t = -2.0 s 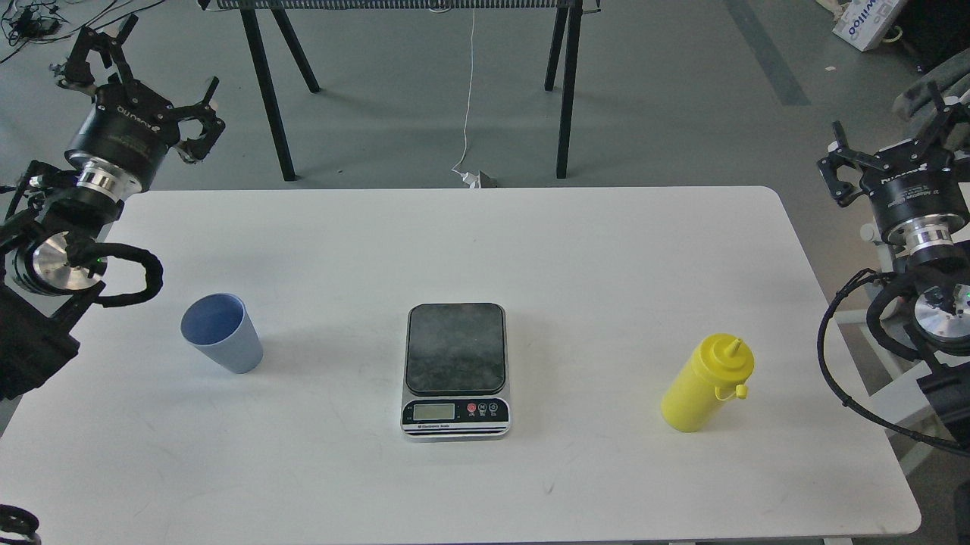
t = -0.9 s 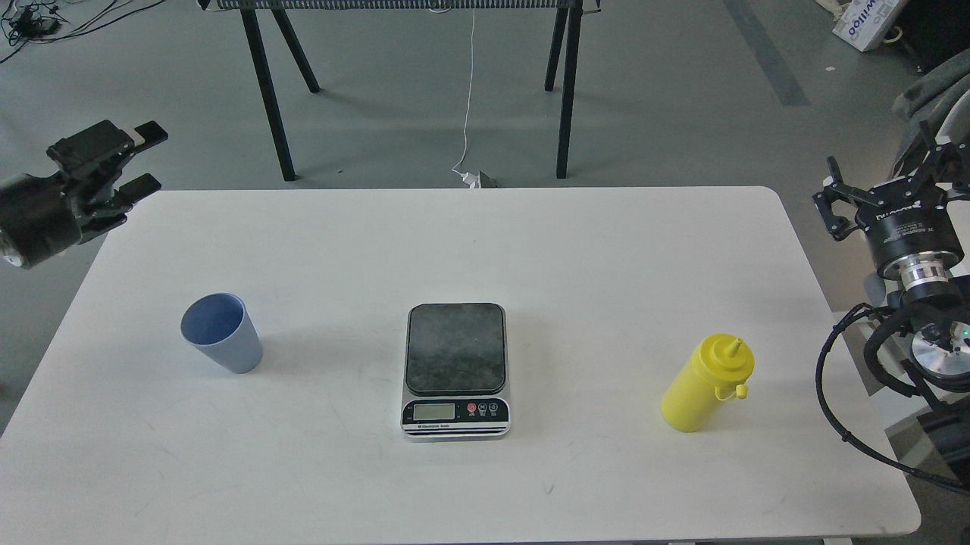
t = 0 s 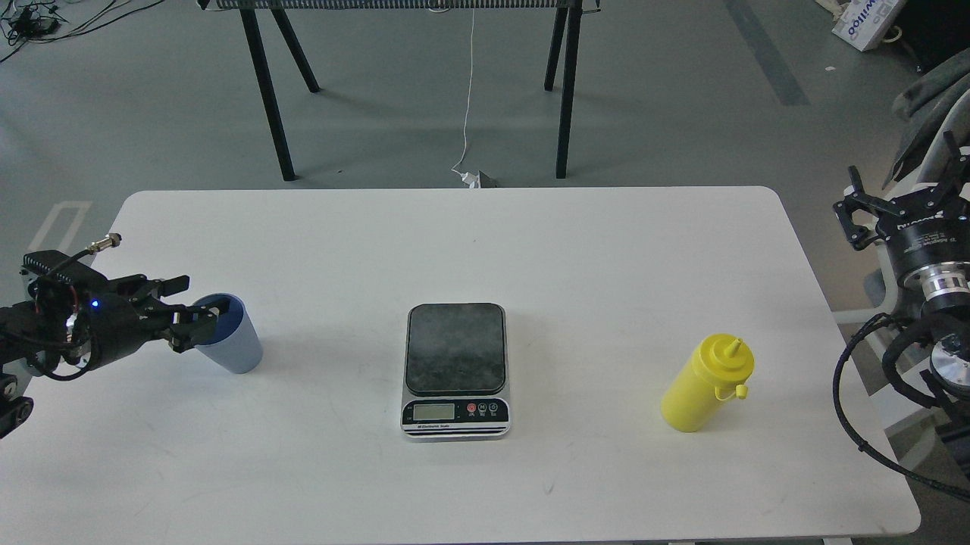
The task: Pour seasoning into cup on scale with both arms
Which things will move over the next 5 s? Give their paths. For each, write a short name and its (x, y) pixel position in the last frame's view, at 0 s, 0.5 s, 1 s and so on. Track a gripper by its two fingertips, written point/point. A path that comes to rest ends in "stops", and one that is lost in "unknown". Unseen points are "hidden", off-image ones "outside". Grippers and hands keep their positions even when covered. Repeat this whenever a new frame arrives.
blue plastic cup: (221, 333) (226, 335) (302, 308) (464, 304) (455, 325) stops
robot's left gripper: (231, 306)/(199, 287) (218, 314)/(215, 312) (273, 236)/(270, 234) (459, 269)/(457, 266) (456, 309)/(451, 298) (470, 319)/(450, 278) (502, 98)/(469, 114) outside outside/(276, 45) outside/(267, 45) outside/(254, 39)
robot's right gripper: (950, 135)/(862, 165) (952, 135)/(863, 166) (963, 132)/(872, 163) outside/(910, 170) outside/(925, 170) outside/(924, 171) outside/(887, 209) outside/(902, 260) (867, 376)/(790, 388) (794, 403)/(722, 416) (744, 384)/(677, 397)

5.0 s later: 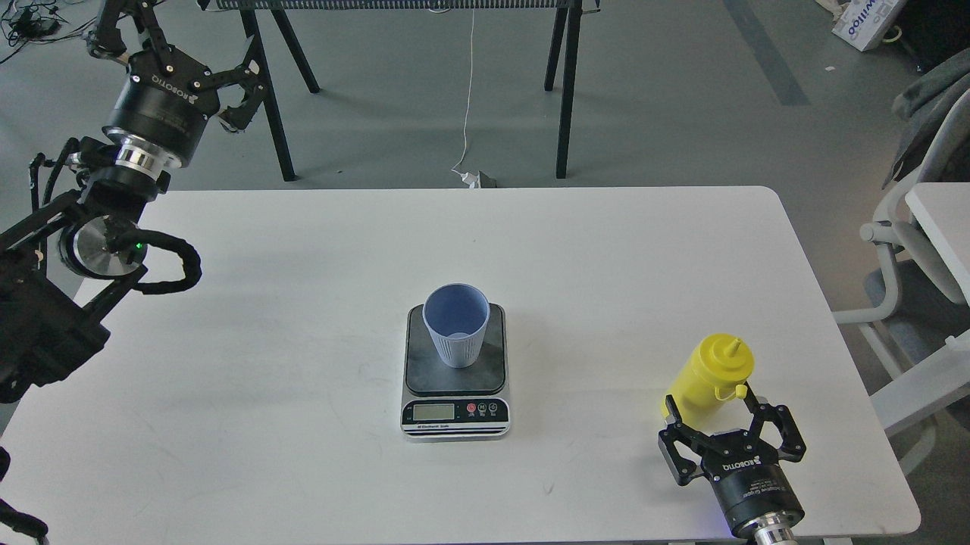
yellow squeeze bottle: (706, 383) (707, 382) (714, 356) (739, 234) (637, 140) (535, 171) (504, 180) (475, 190) (464, 202) (500, 189) (646, 151)
robot's left gripper: outside/(253, 39) outside/(254, 40) outside/(245, 37) outside/(242, 34) outside/(237, 28) outside/(237, 26) outside/(237, 27) outside/(236, 26) outside/(224, 23) stops
robot's right gripper: (741, 381)/(675, 394) (732, 358)/(679, 368) (726, 334)/(699, 340) (735, 171)/(706, 188) (616, 103)/(605, 126) (499, 161)/(505, 177) (457, 189)/(469, 195) (442, 197)/(455, 200) (433, 209)/(447, 210) (465, 193)/(479, 195) (619, 126)/(615, 144)

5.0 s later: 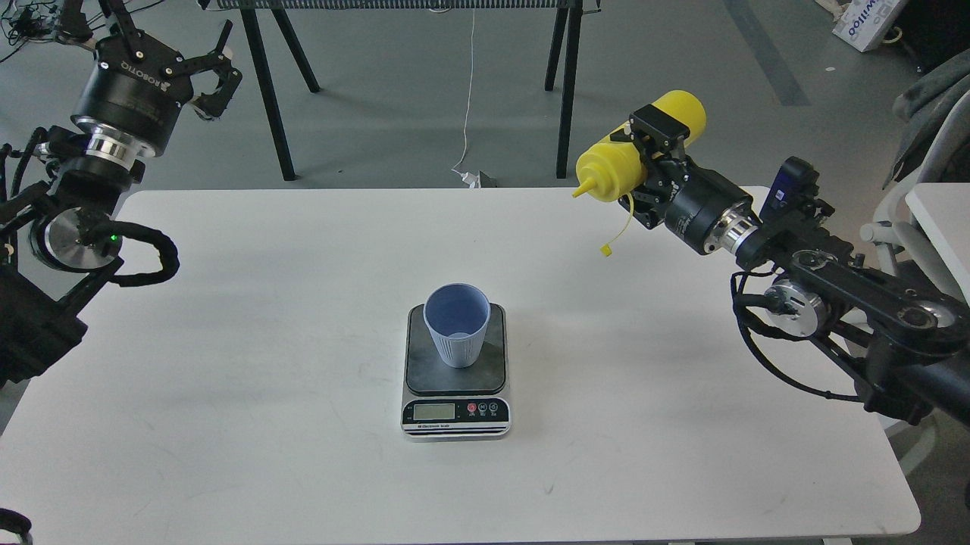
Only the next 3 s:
yellow squeeze bottle: (643, 147) (714, 247) (710, 323) (708, 345) stops
robot's right gripper: (612, 127)/(609, 145) (734, 183)/(713, 195) (715, 294)/(694, 298) (736, 315)/(673, 326) (751, 329)/(685, 342) (837, 389)/(769, 413) outside/(919, 231)

